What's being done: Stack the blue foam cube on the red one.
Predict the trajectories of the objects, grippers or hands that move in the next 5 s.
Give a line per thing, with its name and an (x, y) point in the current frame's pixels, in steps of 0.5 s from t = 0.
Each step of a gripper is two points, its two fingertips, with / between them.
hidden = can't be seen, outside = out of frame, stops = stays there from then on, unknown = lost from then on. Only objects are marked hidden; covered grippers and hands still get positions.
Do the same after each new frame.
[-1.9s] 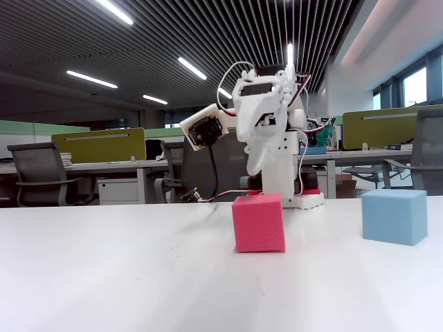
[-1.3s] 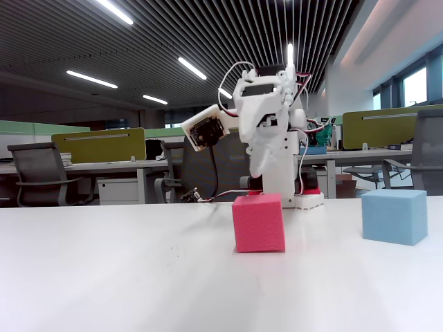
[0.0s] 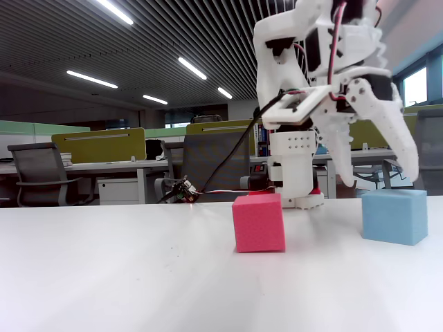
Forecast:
blue foam cube: (395, 216) (398, 217) (403, 218) (403, 218) (401, 180) (353, 122) (296, 108) (271, 142) (256, 165) (251, 175) (250, 177)
white robot gripper: (350, 185)/(413, 180) (365, 200)/(434, 196) (373, 208)/(441, 208) (374, 208)/(434, 212) (371, 172)/(426, 172) (334, 120)/(362, 107) (290, 109)/(290, 94) (272, 140)/(264, 134) (259, 160)/(248, 159) (256, 168)/(241, 170) (255, 170)/(236, 171)

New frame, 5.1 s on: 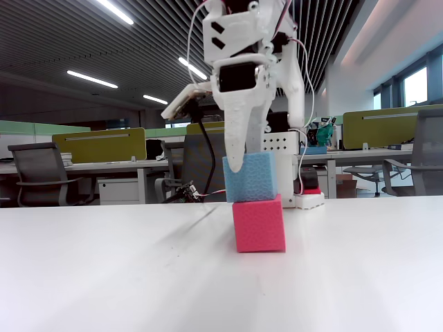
white robot gripper: (255, 170)/(235, 172) (253, 155)/(234, 151) (251, 118)/(233, 88) (259, 124)/(248, 93) (269, 132)/(265, 100) (267, 142)/(263, 113) (258, 158)/(252, 136) (251, 170)/(243, 154) stops

